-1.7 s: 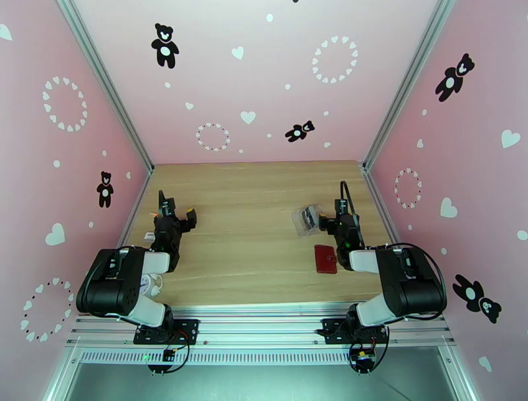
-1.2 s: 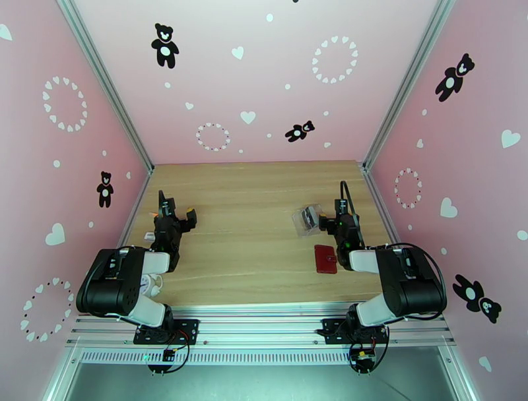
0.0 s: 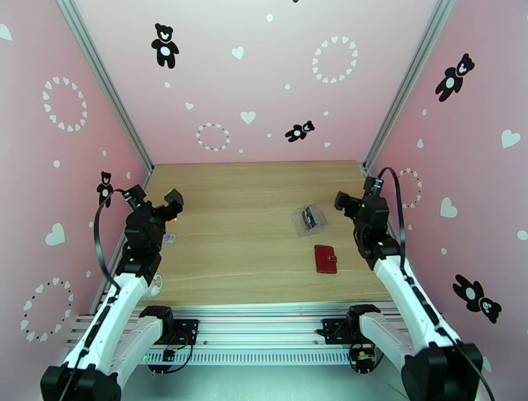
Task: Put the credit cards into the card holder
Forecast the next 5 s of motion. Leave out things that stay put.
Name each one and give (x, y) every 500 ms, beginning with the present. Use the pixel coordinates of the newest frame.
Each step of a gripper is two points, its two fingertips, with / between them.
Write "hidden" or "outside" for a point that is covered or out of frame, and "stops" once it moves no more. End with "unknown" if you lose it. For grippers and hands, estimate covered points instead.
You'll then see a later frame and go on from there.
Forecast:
red card holder: (326, 259) (326, 259) (323, 258) (281, 258) (269, 258) (268, 258) (268, 258) (268, 258) (268, 258) (265, 260) (264, 260)
left gripper: (176, 219)/(169, 192) (193, 228)/(188, 214) (207, 236)/(204, 231) (208, 240)/(205, 236) (218, 249)/(216, 245) (224, 252)/(222, 249) (228, 254)/(227, 250) (229, 255)/(228, 252) (229, 256)/(228, 252) (249, 260)/(248, 257) (251, 258)/(251, 255)
right gripper: (338, 206)/(342, 201) (326, 238)/(330, 231) (314, 262)/(317, 254) (274, 262)/(276, 254) (268, 256)/(270, 249) (268, 256)/(269, 249) (267, 256)/(268, 249) (267, 256)/(268, 249) (268, 255)/(270, 248) (269, 257)/(270, 251) (264, 254)/(265, 249)

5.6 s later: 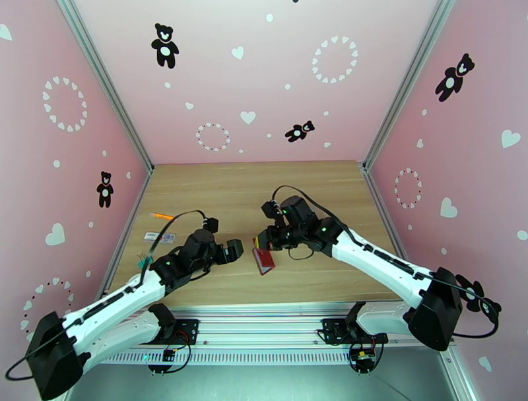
left gripper: (239, 252)/(238, 248) (241, 257)/(240, 253) (246, 261)/(245, 258) (264, 262)/(264, 258) (263, 262)/(262, 259) (261, 262)/(260, 259) (257, 265)/(256, 261) (252, 267)/(251, 264) (246, 267)/(246, 264) (243, 265)/(243, 262) (243, 265)/(243, 262)
right gripper: (254, 245)/(255, 241) (264, 248)/(265, 244) (274, 251)/(275, 247) (283, 253)/(283, 249) (285, 250)/(286, 246) (288, 247)/(289, 243) (278, 253)/(279, 249) (271, 258)/(272, 254) (267, 261)/(267, 257) (282, 241)/(285, 238) (302, 220)/(308, 216)

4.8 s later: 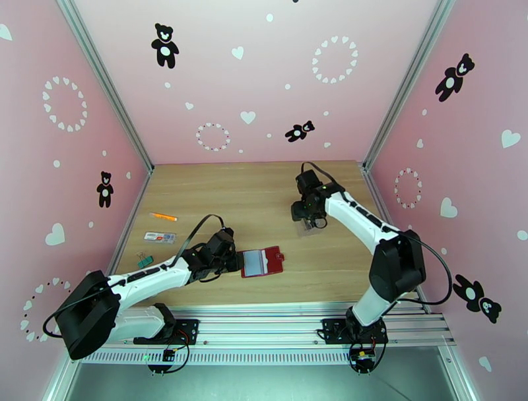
right gripper: (300, 219)/(306, 216) (304, 220)/(310, 217) (307, 219)/(313, 216) (308, 219)/(313, 216) (311, 218)/(316, 216) (311, 219)/(317, 217) (308, 222)/(314, 220) stops

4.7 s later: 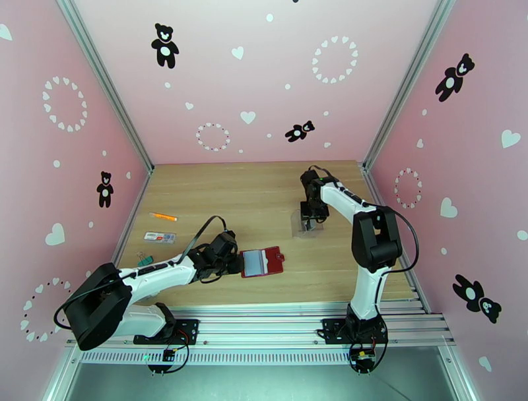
black credit card: (306, 219) (310, 220) (310, 220) (310, 220) (311, 221) (313, 222) (307, 219) (296, 214) (277, 221) (260, 237) (254, 244)
left gripper: (243, 266)/(243, 262) (243, 266)/(243, 262) (243, 266)/(243, 262) (243, 266)/(243, 262) (243, 266)/(243, 262) (243, 266)/(243, 262) (245, 262)/(244, 258) (247, 255)/(245, 251) (249, 249)/(246, 244) (253, 252)/(250, 246) (252, 251)/(249, 248)
right gripper: (304, 219)/(311, 218) (308, 219)/(314, 218) (309, 222)/(315, 220) (310, 224)/(315, 223) (312, 225)/(316, 224) (314, 225)/(317, 223) (310, 223)/(312, 221) (301, 221)/(302, 219) (285, 231)/(286, 229) (270, 247)/(271, 244) (266, 254)/(269, 247)

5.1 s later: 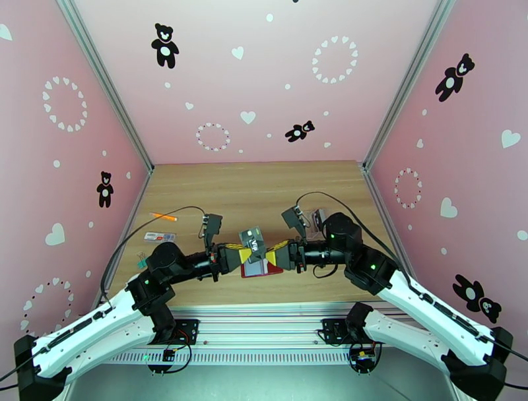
black credit card: (253, 245) (255, 251) (257, 256) (255, 256) (255, 257) (255, 258) (257, 258) (262, 258) stops
left gripper: (252, 251)/(249, 248) (253, 257)/(250, 254) (253, 262)/(251, 259) (253, 262)/(250, 260) (252, 262)/(250, 260) (252, 263)/(250, 261) (252, 262)/(248, 256) (246, 262)/(244, 258) (244, 265)/(243, 262) stops

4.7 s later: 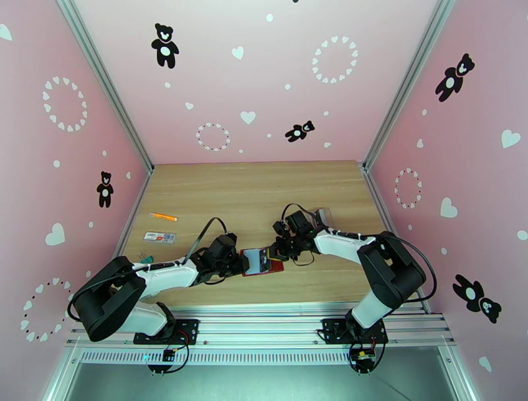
right gripper: (267, 257)/(267, 255) (268, 257)/(268, 255) (269, 257)/(269, 254) (269, 257)/(269, 254) (267, 257)/(267, 254) (267, 257)/(265, 253) (267, 259)/(263, 253) (265, 261)/(262, 254) (264, 261)/(260, 255) (260, 261)/(256, 256) (258, 261)/(253, 256)

